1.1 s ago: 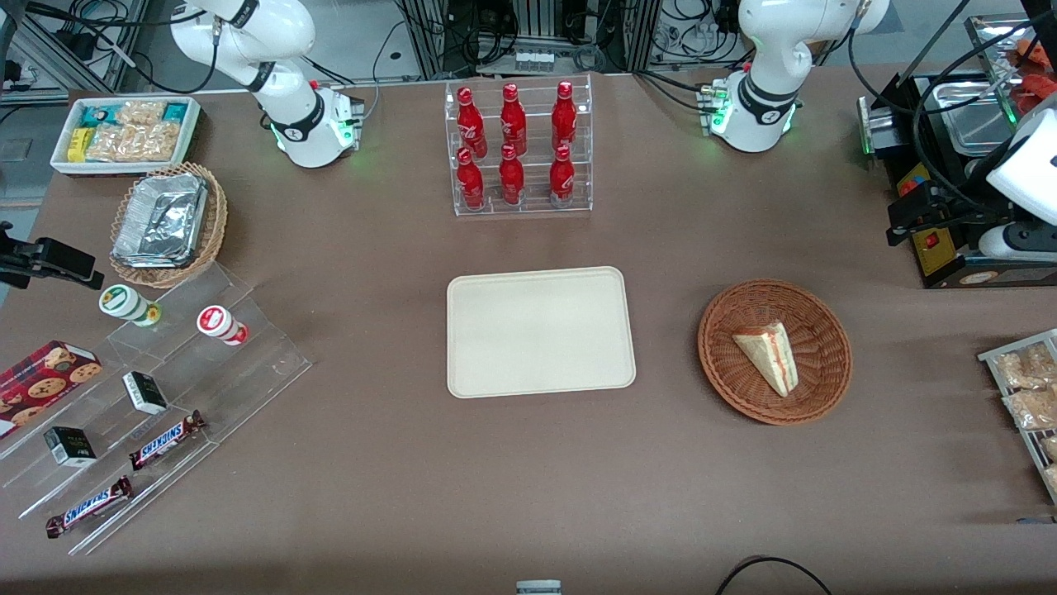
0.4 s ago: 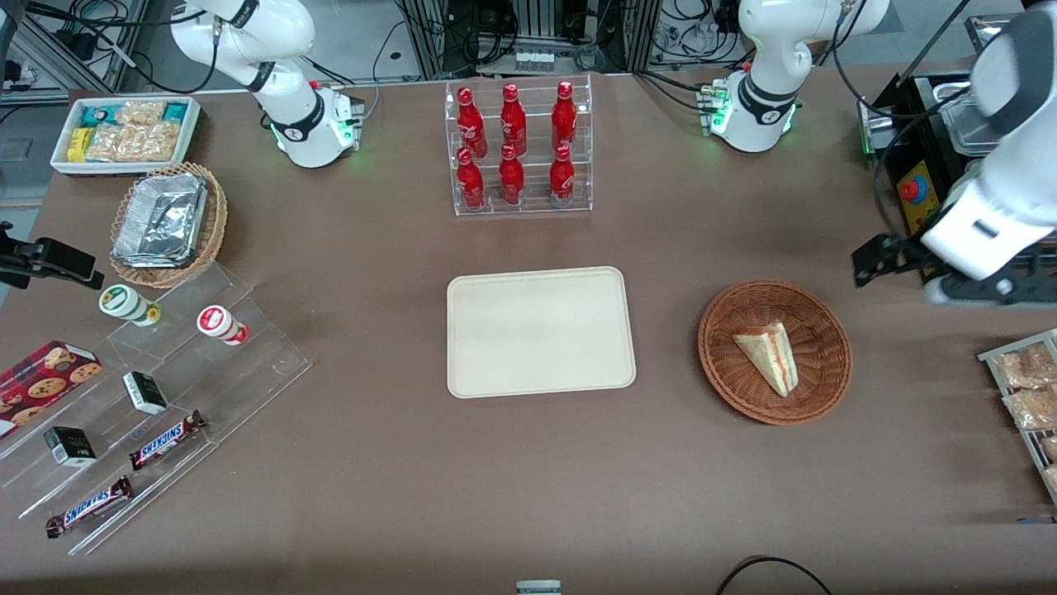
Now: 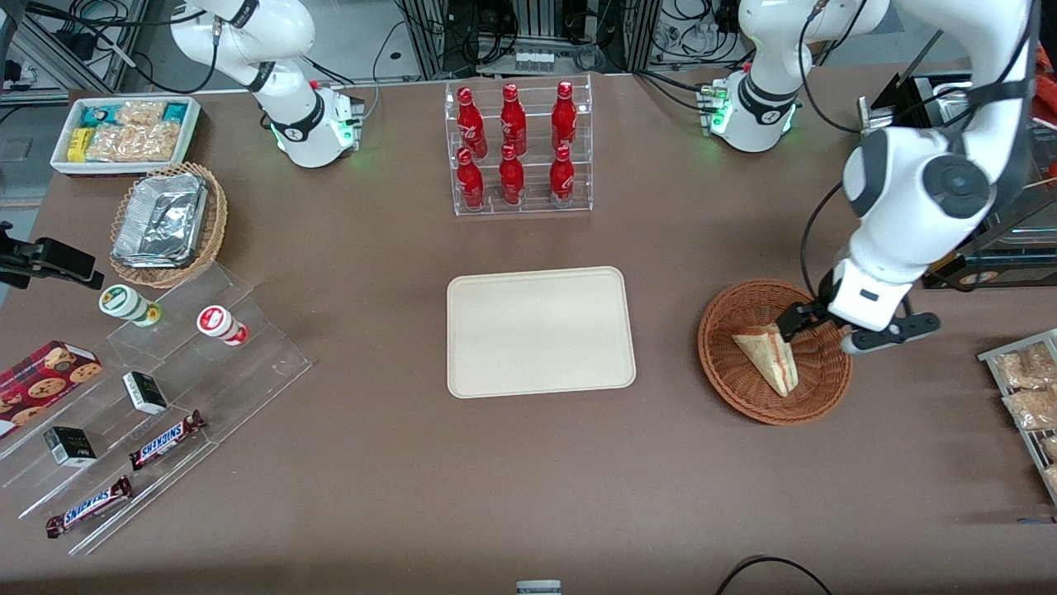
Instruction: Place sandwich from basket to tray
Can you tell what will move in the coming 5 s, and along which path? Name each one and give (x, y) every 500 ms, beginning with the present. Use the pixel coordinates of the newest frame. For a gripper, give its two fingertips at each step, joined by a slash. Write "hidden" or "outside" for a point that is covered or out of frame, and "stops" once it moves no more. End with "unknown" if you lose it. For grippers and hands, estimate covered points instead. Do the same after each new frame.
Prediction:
triangular sandwich: (768, 355) (768, 355) (768, 355) (754, 348) (709, 340) (609, 340) (558, 338) (543, 335) (538, 331) stops
gripper: (787, 338)/(835, 324) (759, 348)/(798, 330) (754, 350)/(780, 338) (773, 343)/(784, 338) (705, 316)/(715, 313) (592, 307)/(602, 305) (547, 309)/(556, 309) (535, 311)/(544, 311) (529, 309)/(545, 309) (524, 313)/(570, 309) (598, 291)/(654, 275)

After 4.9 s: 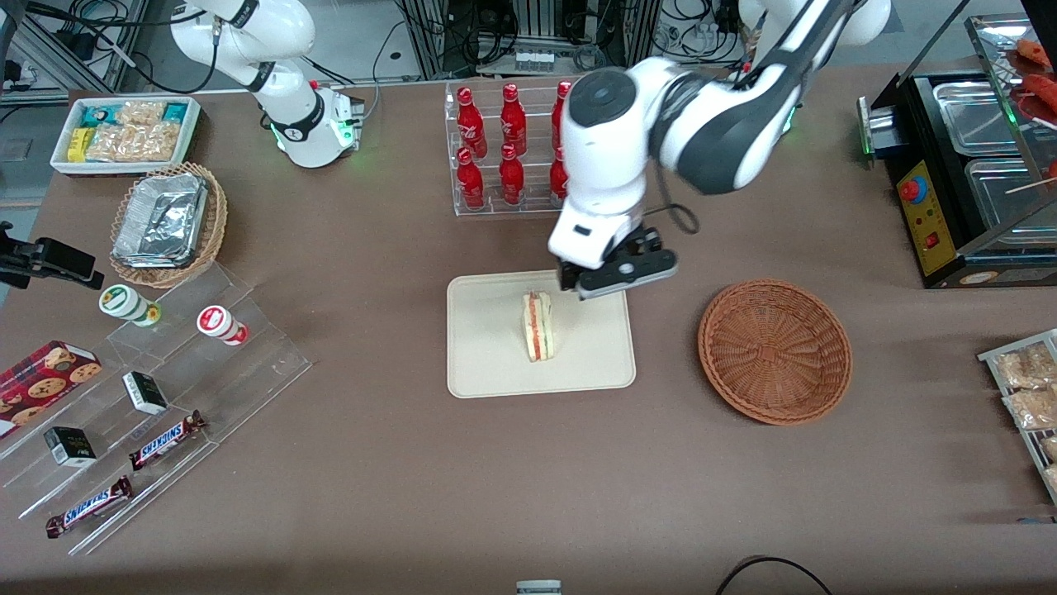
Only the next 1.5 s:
gripper: (585, 296)/(639, 281) (693, 266)/(756, 253) (808, 241)/(877, 237) (871, 241)/(944, 246)

